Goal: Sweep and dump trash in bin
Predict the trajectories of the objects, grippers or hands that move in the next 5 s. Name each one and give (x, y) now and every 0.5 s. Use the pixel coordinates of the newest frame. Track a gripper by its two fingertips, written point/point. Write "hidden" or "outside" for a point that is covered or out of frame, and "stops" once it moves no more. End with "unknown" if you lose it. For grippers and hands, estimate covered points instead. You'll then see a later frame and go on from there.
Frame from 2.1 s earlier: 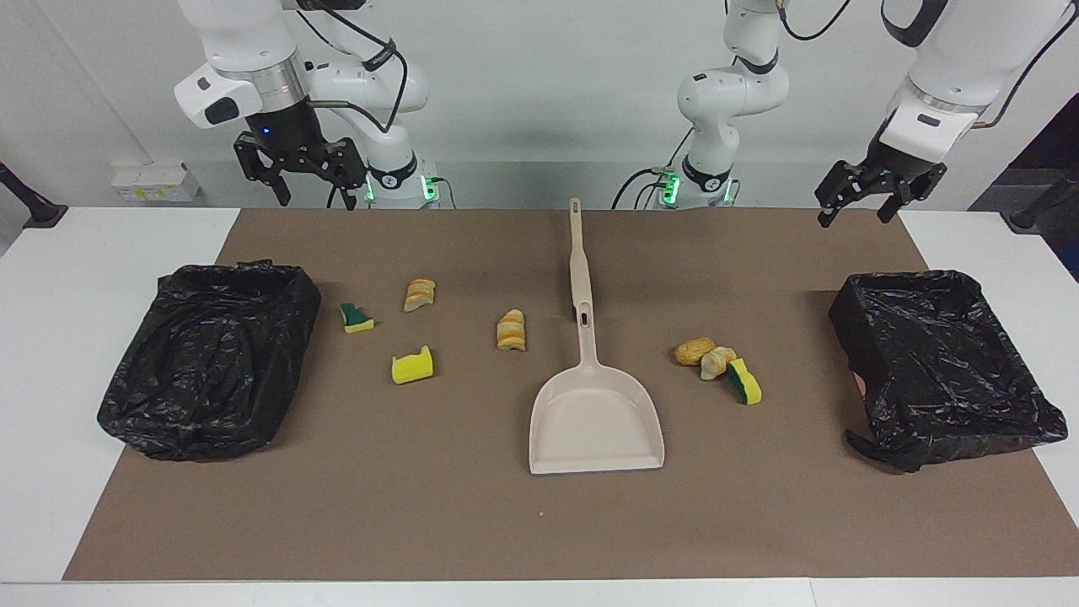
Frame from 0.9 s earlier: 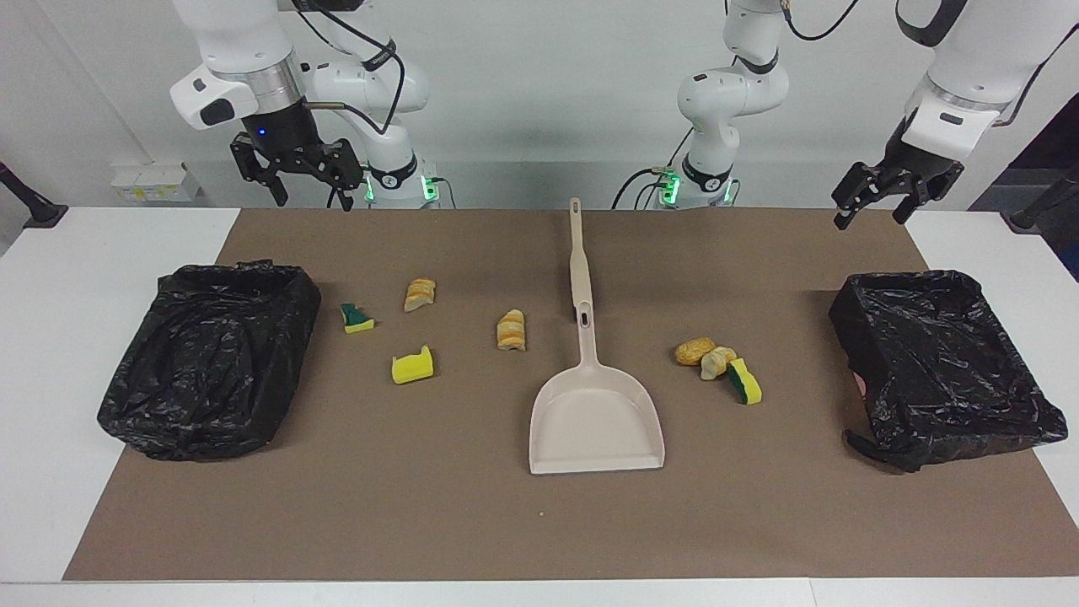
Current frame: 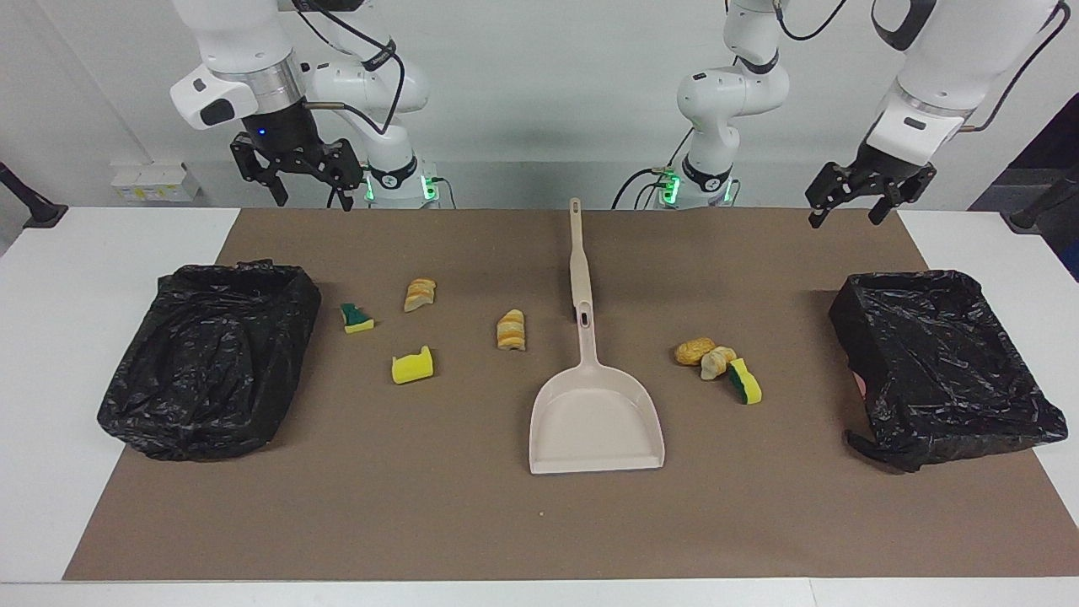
beige hand brush: (578, 265) (578, 265) (578, 265) (578, 265) (578, 265) (578, 265) (606, 273) (669, 277) (723, 293) (772, 316) (787, 337)
robot's left gripper: (817, 223)/(873, 220) (741, 220)/(795, 221) (644, 225)/(692, 226) (565, 231)/(607, 232) (554, 236)/(593, 237) (569, 240)/(583, 240) (597, 238)/(608, 238) (671, 228)/(683, 229) (740, 251)/(752, 251) (772, 280)/(785, 280) (771, 291)/(784, 291)
robot's right gripper: (286, 202)/(346, 207) (286, 202)/(346, 207) (286, 203)/(347, 208) (291, 225)/(352, 229) (349, 294)/(407, 298) (432, 345)/(488, 348) (486, 361)/(539, 364) (530, 357)/(575, 357) (559, 348)/(596, 346) (573, 350)/(603, 347) (581, 350)/(596, 349)

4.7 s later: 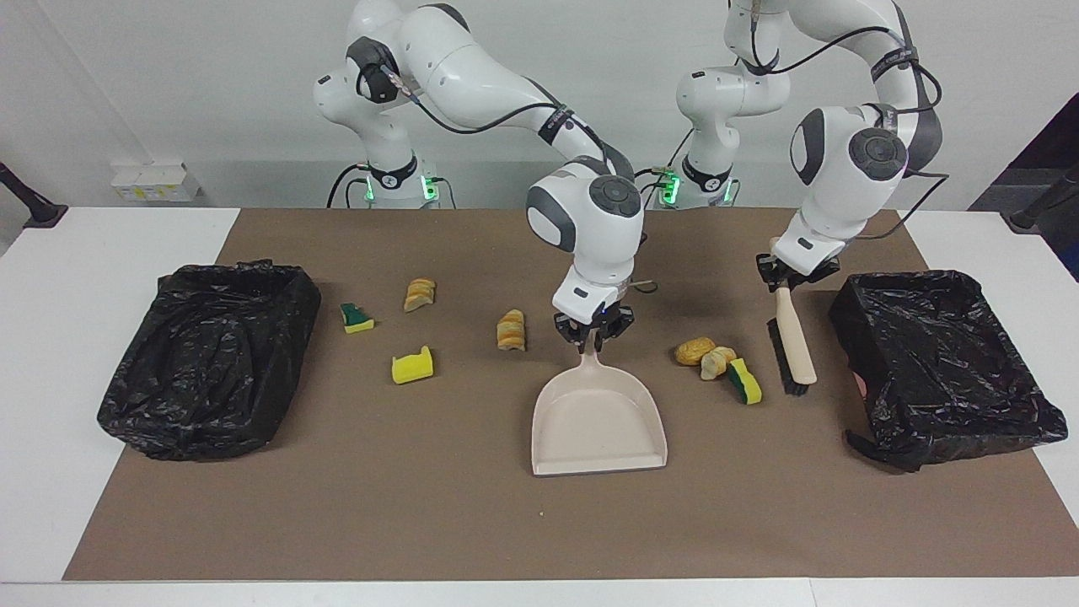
beige dustpan: (597, 413) (600, 415) (605, 412) (605, 411) (605, 411) (610, 410) (616, 407) (616, 402) (609, 392) (602, 379) (600, 378)
beige hand brush: (789, 336) (786, 339) (790, 339) (787, 341) (787, 341) (793, 342) (794, 342) (780, 345) (752, 345) (721, 344) (666, 334)
golden bread roll: (693, 351) (693, 351) (693, 351) (693, 351) (693, 351) (693, 351) (693, 351) (693, 351) (686, 349) (678, 346) (649, 343)
pale bread piece: (717, 363) (717, 363) (717, 363) (717, 363) (717, 363) (717, 363) (717, 363) (717, 363) (706, 363) (693, 364) (635, 354)
yellow and green sponge piece: (744, 381) (744, 381) (744, 381) (744, 381) (744, 381) (744, 381) (744, 381) (744, 381) (731, 383) (715, 384) (651, 373)
robot's left gripper: (773, 289)/(786, 289) (772, 291)/(785, 291) (774, 291)/(787, 291) (772, 293)/(785, 293) (772, 294)/(785, 294) (773, 299)/(786, 298) (770, 300)/(783, 299) (752, 306)/(764, 304) (724, 308)/(736, 306) (678, 307)/(689, 305) (624, 293)/(636, 294)
robot's right gripper: (581, 350)/(596, 349) (574, 350)/(603, 347) (568, 353)/(600, 349) (558, 355)/(590, 346) (554, 350)/(584, 339) (565, 347)/(579, 342) (559, 352)/(572, 344) (546, 362)/(553, 351) (541, 363)/(544, 350) (530, 370)/(531, 357) (528, 371)/(528, 358)

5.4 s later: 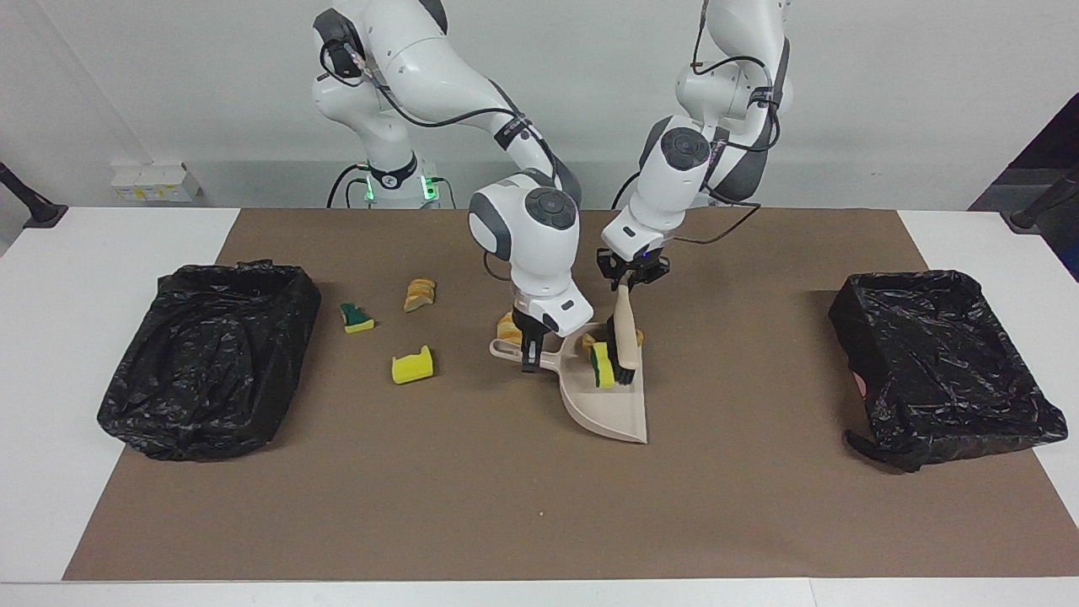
beige dustpan: (599, 378) (597, 378) (593, 378) (584, 379) (542, 374) (448, 364) (329, 348) (231, 319) (170, 310) (170, 330) (156, 329)
beige hand brush: (624, 327) (647, 320) (668, 312) (668, 292) (616, 265) (593, 259) stops
golden bread roll: (627, 341) (625, 343) (620, 344) (606, 345) (571, 339) (488, 327) (380, 311) (286, 285) (225, 279) (233, 307) (252, 330)
pale bread piece: (590, 346) (589, 348) (586, 350) (574, 352) (536, 345) (450, 333) (339, 316) (244, 289) (183, 282) (197, 303) (222, 323)
yellow and green sponge piece: (602, 364) (590, 370) (579, 375) (569, 378) (529, 372) (436, 361) (318, 344) (219, 315) (155, 305) (166, 326) (169, 332)
robot's left gripper: (619, 285)/(631, 287) (642, 272)/(654, 273) (664, 268)/(676, 266) (619, 237)/(630, 236) (582, 229)/(593, 228) (578, 227)/(588, 227) (576, 232)/(587, 231) (569, 237)/(595, 235) (596, 262)/(635, 255) (664, 279)/(706, 275) (734, 270)/(782, 269)
robot's right gripper: (526, 372)/(526, 359) (525, 372)/(525, 359) (513, 378)/(513, 364) (500, 378)/(501, 365) (454, 371)/(456, 356) (351, 362)/(356, 347) (234, 335)/(243, 320) (97, 292)/(109, 279) (52, 292)/(64, 279) (76, 295)/(90, 282) (64, 284)/(76, 270)

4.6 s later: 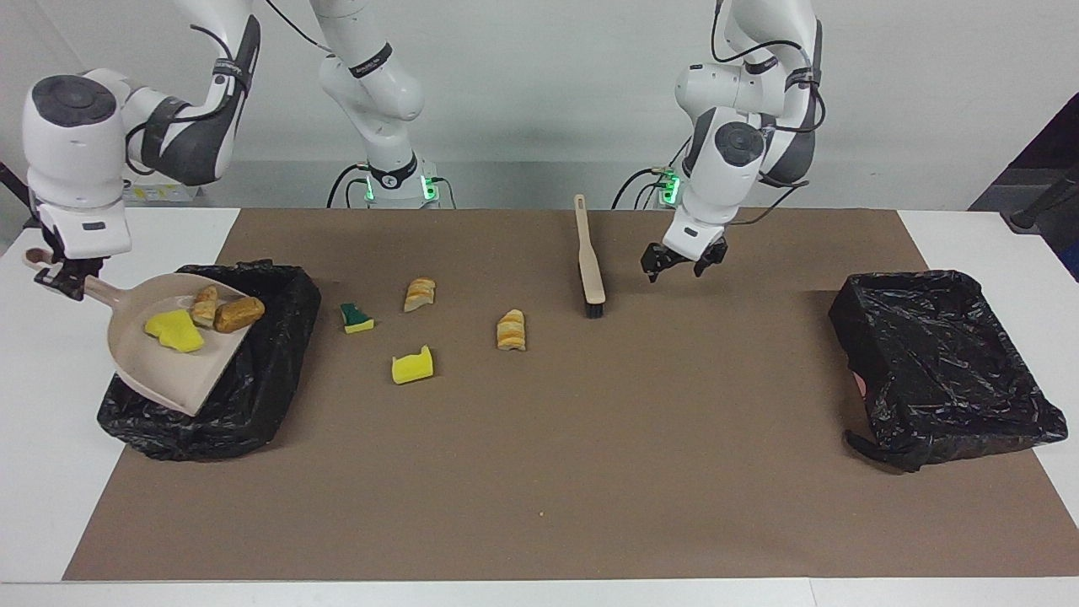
beige dustpan: (174, 334) (149, 327) (136, 321) (125, 316) (125, 302) (186, 330) (267, 364) (380, 420) (472, 457) (515, 457) (587, 436)
golden bread roll: (239, 314) (257, 337) (258, 337) (258, 337) (258, 337) hidden hidden hidden (258, 337) stops
pale bread piece: (206, 307) (229, 330) (224, 328) (221, 327) (218, 327) hidden (218, 327) stops
yellow and green sponge piece: (174, 330) (167, 332) (184, 339) (192, 343) (182, 350) hidden (180, 351) stops
robot's left gripper: (686, 276)/(729, 274) (755, 266)/(805, 264) (784, 227)/(838, 226) (815, 210)/(870, 207) stops
robot's right gripper: (83, 293)/(96, 280) (51, 277)/(63, 263) (43, 267)/(53, 252) (43, 268)/(50, 252) (31, 239)/(43, 224) (105, 265)/(122, 255) (235, 309)/(254, 301) (362, 348)/(381, 344) (460, 371)/(479, 371) (554, 371)/(570, 372) (589, 357)/(605, 358)

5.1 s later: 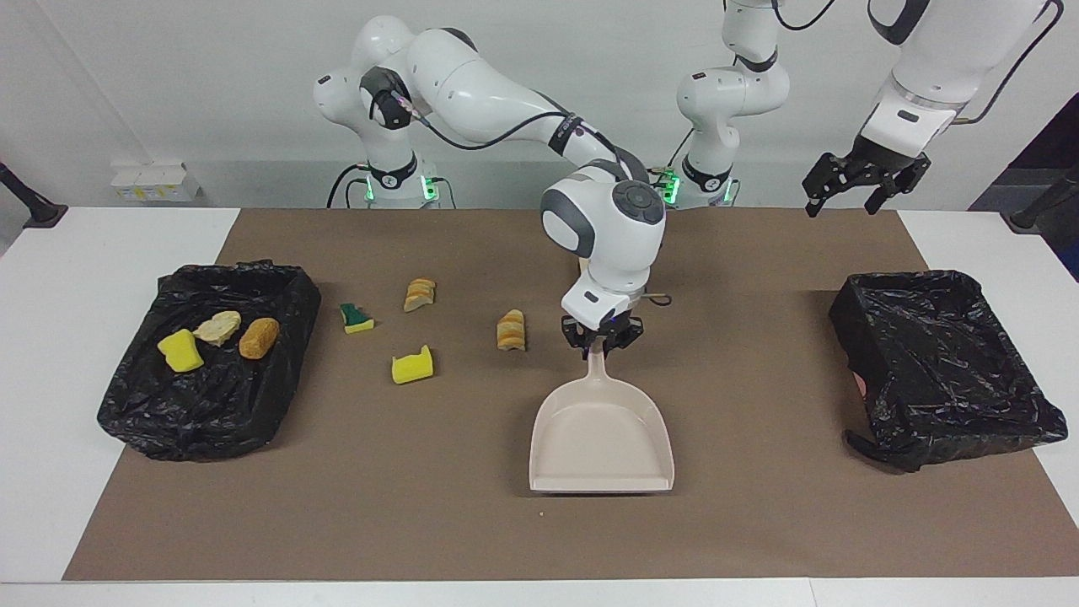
robot's left gripper: (814, 213)/(869, 209) (814, 213)/(869, 209) (814, 213)/(869, 209) (814, 213)/(869, 209) (810, 213)/(865, 210) (778, 247)/(836, 249) (695, 312)/(750, 315) (616, 350)/(667, 354) (593, 347)/(641, 351) (581, 342)/(627, 348) (587, 344)/(609, 347)
robot's right gripper: (592, 358)/(607, 358) (593, 358)/(609, 358) (590, 359)/(606, 359) (589, 360)/(606, 360) (587, 351)/(616, 352) (585, 319)/(624, 320) (581, 267)/(617, 267) (571, 223)/(603, 223) (570, 213)/(600, 212) (570, 219)/(589, 219) (574, 219)/(585, 219)

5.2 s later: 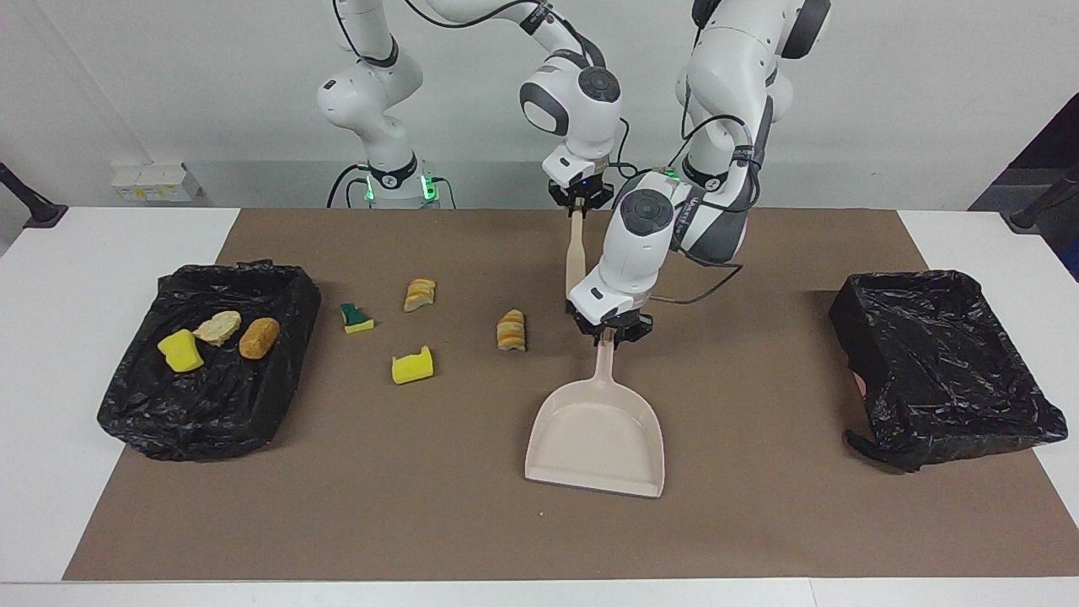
beige dustpan: (597, 432) (612, 408) (629, 361) (625, 339) (627, 336) (627, 336) (623, 335) (607, 331) (591, 329) (581, 329) (580, 329)
beige hand brush: (575, 261) (521, 258) (453, 264) (397, 279) (359, 289) (339, 291) (346, 289) (389, 294) (437, 312) (475, 322) (496, 315)
small green-topped sponge piece: (356, 319) (356, 319) (356, 319) (356, 319) (356, 319) (356, 319) (364, 319) (405, 322) (458, 343) (492, 358) (509, 356)
yellow sponge piece: (413, 366) (413, 366) (413, 366) (413, 366) (413, 366) (413, 366) (413, 366) (413, 366) (423, 378) (439, 393) (445, 393)
robot's left gripper: (597, 344)/(613, 347) (665, 337)/(680, 347) (705, 301)/(715, 315) (701, 294)/(708, 307) (704, 292)/(712, 306) (702, 293)/(709, 306) (702, 294)/(709, 307) (683, 292)/(689, 305) (665, 286)/(672, 298) (652, 288)/(659, 300) (651, 287)/(659, 298)
robot's right gripper: (572, 216)/(583, 217) (532, 206)/(543, 209) (475, 214)/(485, 219) (409, 231)/(420, 237) (368, 233)/(379, 238) (346, 235)/(357, 239) (345, 233)/(357, 236) (394, 238)/(406, 241) (448, 256)/(460, 258) (487, 267)/(499, 270) (514, 250)/(526, 251)

